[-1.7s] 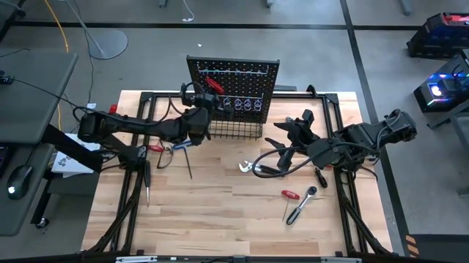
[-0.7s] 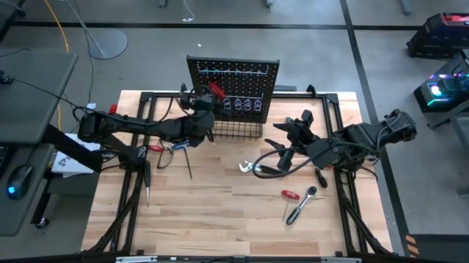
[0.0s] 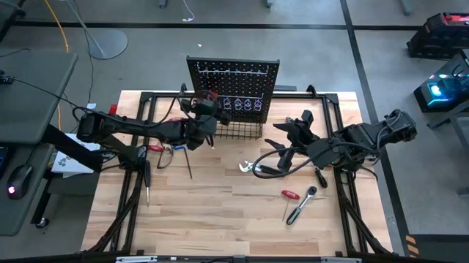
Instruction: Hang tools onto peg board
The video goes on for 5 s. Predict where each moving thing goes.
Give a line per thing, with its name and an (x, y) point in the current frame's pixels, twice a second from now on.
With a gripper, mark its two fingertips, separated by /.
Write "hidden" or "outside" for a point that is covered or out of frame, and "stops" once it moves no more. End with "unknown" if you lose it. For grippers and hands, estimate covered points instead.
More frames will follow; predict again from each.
red T-handle hex key: (289, 200) (289, 200) (289, 200) (289, 200) (289, 200) (289, 200) hidden hidden hidden hidden (262, 156)
robot's left gripper: (208, 93)/(217, 97) (210, 98)/(219, 103) (200, 100)/(209, 105) (217, 147)/(217, 147) (237, 151)/(237, 151) (191, 162)/(191, 162) (194, 170)/(194, 170) (195, 172)/(195, 172) (195, 173)/(195, 173) (197, 172)/(197, 172) (208, 135)/(209, 141)
robot's right gripper: (266, 139)/(272, 126) (266, 139)/(272, 126) (266, 139)/(273, 126) (266, 137)/(273, 125) (266, 138)/(274, 126) (269, 156)/(275, 145) (272, 203)/(282, 203) (282, 199)/(292, 201) (288, 199)/(292, 199) (286, 185)/(286, 185) (254, 154)/(254, 154)

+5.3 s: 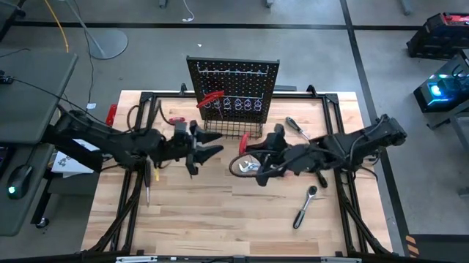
red T-handle hex key: (247, 145) (243, 163) (243, 167) (241, 165) (240, 164) (237, 167) (228, 167) hidden hidden (223, 142) hidden
robot's left gripper: (223, 136)/(224, 147) (234, 155)/(236, 156) (238, 167)/(242, 167) (239, 161)/(242, 161) (240, 163)/(243, 163) (241, 165)/(242, 165) (227, 159)/(228, 160) (230, 149)/(230, 151) (235, 154)/(234, 157) (228, 147)/(228, 149) (216, 100)/(217, 102)
robot's right gripper: (244, 150)/(244, 150) (242, 165)/(242, 165) (244, 167)/(244, 167) (243, 167)/(243, 167) (241, 166)/(241, 166) (242, 168)/(242, 168) (253, 161)/(255, 152) (240, 166)/(242, 155) (236, 159)/(238, 148) (240, 160)/(242, 149) (258, 144)/(263, 133)

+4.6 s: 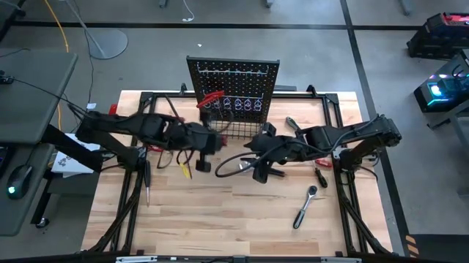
red T-handle hex key: (223, 142) hidden hidden hidden hidden hidden hidden hidden hidden (222, 102) (222, 102)
robot's left gripper: (226, 137)/(226, 140) (214, 101)/(215, 103) (220, 101)/(221, 103) (217, 95)/(218, 97) (218, 96)/(219, 99) (219, 94)/(220, 96) (222, 93)/(223, 96) (224, 90)/(226, 97) (215, 88)/(218, 97) (222, 124)/(226, 132) (216, 103)/(221, 111)
robot's right gripper: (242, 157)/(244, 146) (262, 141)/(267, 131) (266, 142)/(272, 132) (266, 142)/(272, 132) (266, 141)/(272, 132) (266, 142)/(272, 132) (265, 141)/(271, 132) (264, 141)/(270, 132) (259, 140)/(265, 131) (264, 145)/(269, 135) (274, 145)/(280, 135)

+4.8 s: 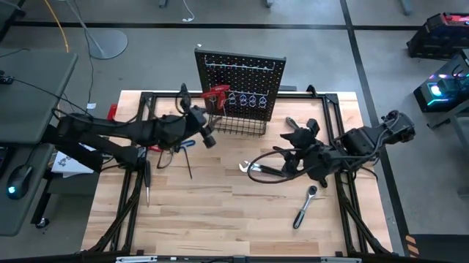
robot's left gripper: (216, 107)/(221, 115) (213, 100)/(219, 107) (219, 99)/(225, 106) (222, 102)/(225, 106) (221, 99)/(222, 101) (219, 102)/(220, 104) (217, 100)/(218, 102) (213, 104)/(214, 106) (213, 95)/(214, 97) (221, 92)/(222, 94) (220, 93)/(221, 95)

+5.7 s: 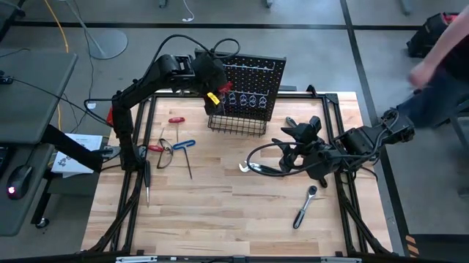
red T-handle hex key: (226, 91) (226, 93) (228, 94) (230, 95) (233, 96) stops
robot's left gripper: (217, 90)/(218, 92) (217, 94)/(217, 96) (220, 94)/(221, 96) (221, 91)/(222, 96) (220, 91)/(223, 99) (220, 120)/(221, 129) (190, 147)/(196, 151) (164, 116)/(171, 116) (175, 119)/(181, 119) (177, 126)/(183, 125) (173, 125)/(179, 124)
robot's right gripper: (273, 139)/(280, 130) (273, 139)/(280, 130) (272, 139)/(280, 130) (272, 139)/(279, 131) (272, 139)/(279, 131) (273, 142)/(280, 133) (273, 148)/(278, 138) (266, 125)/(273, 117) (268, 115)/(275, 108) stops

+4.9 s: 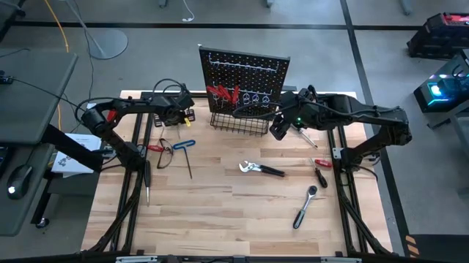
red T-handle hex key: (177, 123) (180, 123) (194, 124) (214, 136) (225, 141) (235, 145) (244, 142) hidden (257, 102) hidden hidden
robot's left gripper: (174, 122)/(180, 121) (179, 124)/(180, 124) (195, 128)/(195, 128) (213, 139)/(213, 139) (236, 146)/(236, 146) (238, 145)/(238, 145) (238, 141)/(238, 142) (232, 112)/(231, 121) (219, 101)/(221, 112) (211, 105)/(214, 115) (209, 108)/(212, 118)
robot's right gripper: (271, 115)/(277, 107) (270, 116)/(277, 109) (270, 122)/(275, 113) (245, 136)/(243, 124) (242, 147)/(238, 136) (240, 147)/(237, 140) (240, 143)/(239, 140) (256, 134)/(256, 131) (260, 101)/(262, 100) (256, 100)/(257, 98) (258, 105)/(259, 103)

